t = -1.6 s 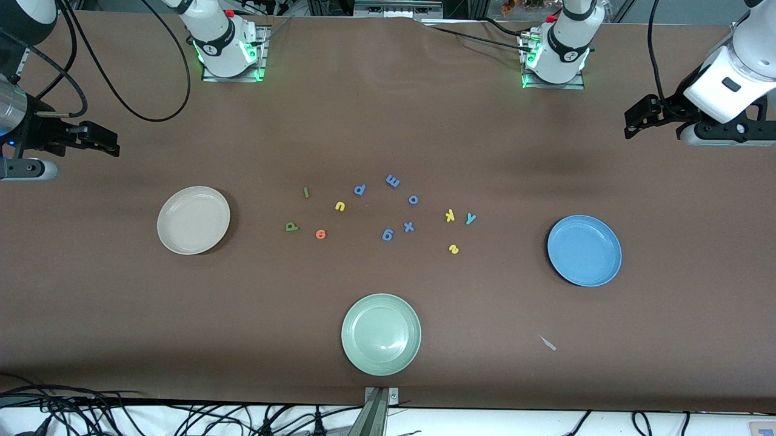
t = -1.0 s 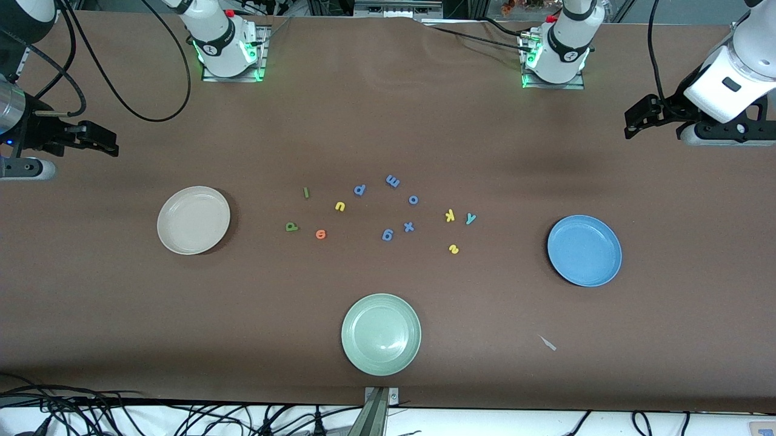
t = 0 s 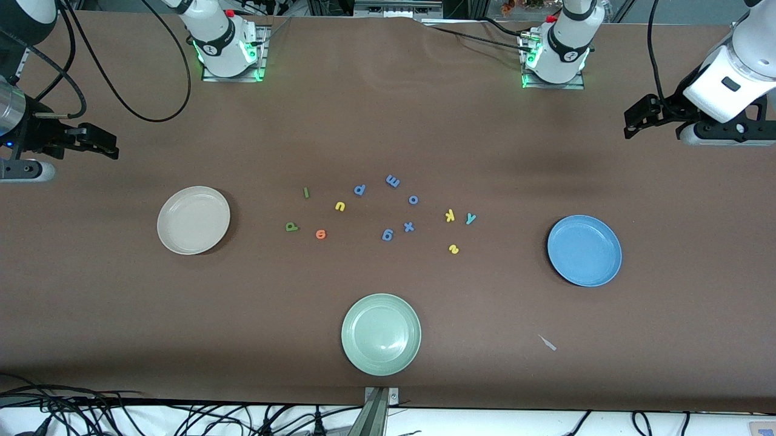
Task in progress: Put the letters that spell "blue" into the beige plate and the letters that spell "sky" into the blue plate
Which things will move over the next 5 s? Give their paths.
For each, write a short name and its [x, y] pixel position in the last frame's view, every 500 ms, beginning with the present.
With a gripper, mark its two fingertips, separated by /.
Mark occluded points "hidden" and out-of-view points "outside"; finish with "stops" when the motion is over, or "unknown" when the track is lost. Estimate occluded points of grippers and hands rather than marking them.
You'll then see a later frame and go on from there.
robot's right gripper: [66, 155]/[115, 155] [67, 155]/[116, 155] [74, 160]/[123, 160] [80, 161]/[129, 160] [125, 173]/[170, 168] [189, 195]/[228, 189] [227, 193]/[264, 188] [257, 188]/[291, 184] [270, 188]/[303, 183] [285, 191]/[315, 186] [293, 194]/[317, 189]

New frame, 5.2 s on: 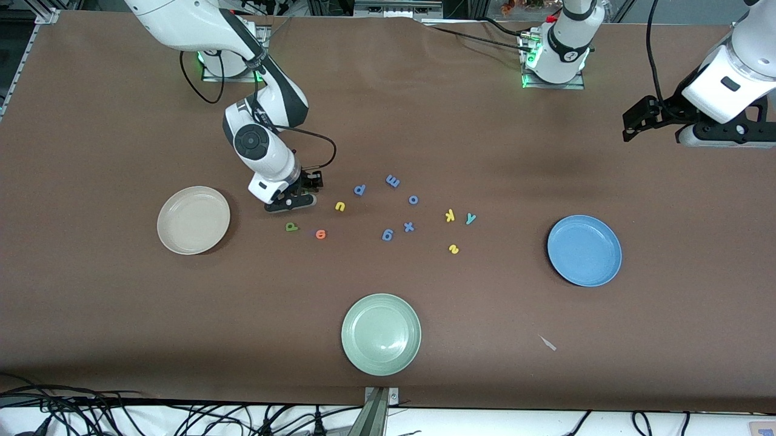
robot's left gripper: [626, 137]/[674, 138] [591, 164]/[636, 168] [529, 202]/[568, 208] [483, 213]/[516, 222] [472, 213]/[504, 223] [459, 221]/[487, 230] [462, 215]/[489, 224] [463, 214]/[481, 220] [468, 216]/[475, 219] [515, 225]/[524, 228] [564, 223]/[572, 226]
robot's right gripper: [296, 193]/[316, 190] [301, 193]/[311, 191] [303, 192]/[305, 191] [260, 201]/[263, 201] [214, 213]/[217, 213] [189, 219]/[203, 220] [212, 220]/[245, 225] [258, 217]/[290, 223] [272, 221]/[303, 226] [275, 222]/[305, 225] [279, 224]/[302, 225]

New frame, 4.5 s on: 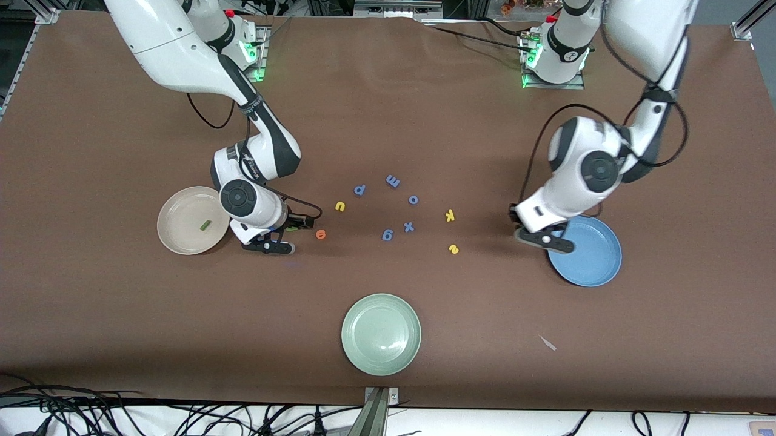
green letter b: [291, 226] [291, 226] [291, 226] hidden hidden hidden hidden hidden [200, 240] hidden [200, 240]
yellow letter k: [450, 216] [450, 216] [450, 216] [450, 216] [450, 216] hidden hidden hidden [528, 243] [584, 247] [581, 248]
robot's left gripper: [516, 225]/[525, 228] [564, 223]/[573, 227] [566, 230]/[582, 236] [523, 223]/[546, 234] [455, 201]/[478, 207] [440, 209]/[462, 213] [441, 213]/[455, 215] [448, 218]/[455, 219] [542, 243]/[550, 245] [586, 241]/[594, 244] [562, 239]/[587, 249]
robot's right gripper: [275, 222]/[305, 225] [279, 224]/[302, 225] [283, 225]/[300, 227] [284, 226]/[300, 227] [285, 226]/[297, 227] [283, 225]/[295, 226] [231, 223]/[245, 222] [186, 225]/[204, 223] [201, 225]/[234, 223] [252, 217]/[284, 221] [289, 225]/[320, 228]

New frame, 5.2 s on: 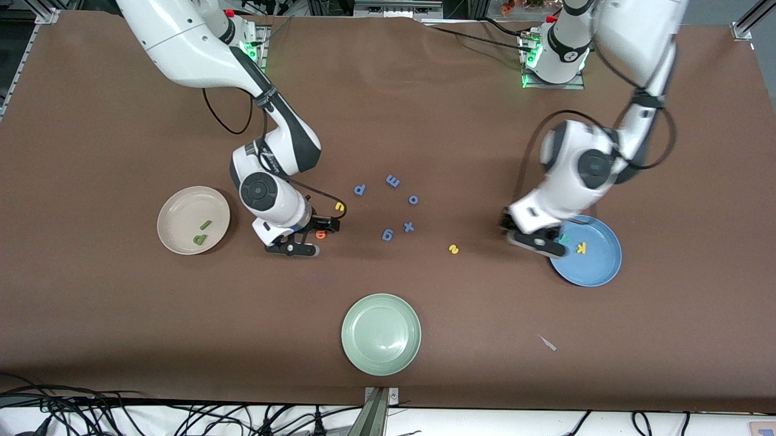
orange letter e: [321, 234] [321, 234] [321, 234] hidden hidden hidden hidden [189, 228] hidden [179, 226] [179, 226]
yellow letter s: [453, 249] hidden hidden hidden hidden hidden hidden [580, 234] stops
robot's left gripper: [501, 231]/[524, 238] [446, 239]/[468, 245] [449, 246]/[472, 251] [446, 249]/[466, 253] [448, 251]/[458, 253] [494, 261]/[504, 263] [576, 242]/[586, 245] [581, 232]/[600, 237] [586, 226]/[619, 236] [618, 189]/[658, 204] [647, 140]/[693, 157]
robot's right gripper: [301, 227]/[332, 230] [309, 231]/[339, 231] [312, 233]/[335, 234] [315, 236]/[329, 236] [317, 236]/[326, 236] [268, 230]/[278, 230] [211, 228]/[221, 227] [185, 224]/[204, 222] [223, 218]/[256, 220] [271, 207]/[302, 216] [305, 209]/[333, 222]

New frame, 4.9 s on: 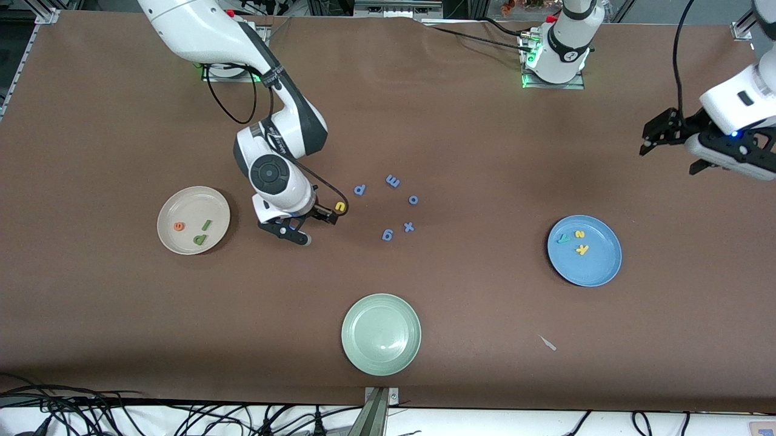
robot's left gripper: [643, 152]/[688, 169] [644, 136]/[690, 149] [648, 140]/[695, 149] [665, 146]/[714, 154] [671, 147]/[720, 154] [676, 148]/[726, 154] [674, 148]/[724, 152] [671, 148]/[721, 152] [670, 147]/[721, 152] stops
robot's right gripper: [299, 208]/[328, 220] [318, 208]/[346, 220] [324, 204]/[352, 215] [331, 206]/[348, 213] [336, 208]/[345, 211] [331, 210]/[339, 213] [286, 214]/[295, 215] [224, 219]/[233, 219] [179, 218]/[189, 218] [173, 215]/[203, 214] [160, 213]/[198, 211]

